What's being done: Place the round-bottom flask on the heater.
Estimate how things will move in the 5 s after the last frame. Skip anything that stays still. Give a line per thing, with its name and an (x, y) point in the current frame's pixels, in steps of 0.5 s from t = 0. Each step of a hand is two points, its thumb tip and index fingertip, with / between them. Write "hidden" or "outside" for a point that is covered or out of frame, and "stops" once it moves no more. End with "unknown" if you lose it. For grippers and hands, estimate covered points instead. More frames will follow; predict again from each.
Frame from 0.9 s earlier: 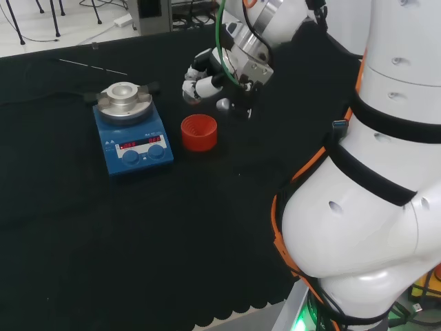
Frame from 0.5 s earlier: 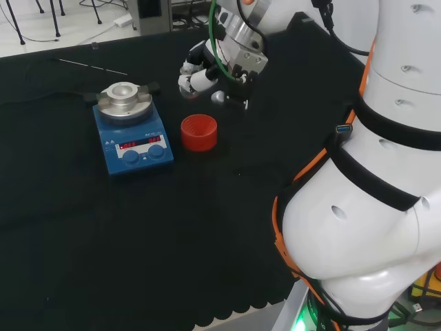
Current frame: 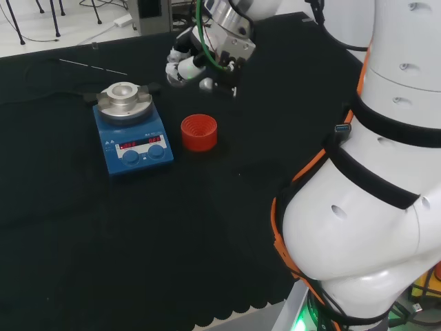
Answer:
round-bottom glass flask: (176, 74) (157, 66) (138, 69) (125, 71) (119, 74) (116, 78) (118, 82) (120, 84) (121, 85) stops
robot hand: (170, 70)/(172, 57) (150, 62)/(152, 49) (131, 64)/(133, 51) (117, 66)/(118, 53) (112, 69)/(113, 56) (108, 72)/(110, 59) (111, 76)/(112, 64) (113, 78)/(114, 66) (114, 80)/(115, 68) (114, 81)/(114, 69) (122, 79)/(124, 67)

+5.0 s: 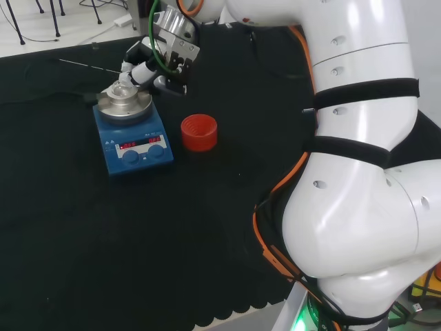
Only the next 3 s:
robot hand: (122, 79)/(124, 67) (124, 74)/(125, 57) (126, 69)/(125, 48) (108, 72)/(107, 49) (116, 63)/(117, 40) (121, 56)/(122, 30) (133, 50)/(133, 23)

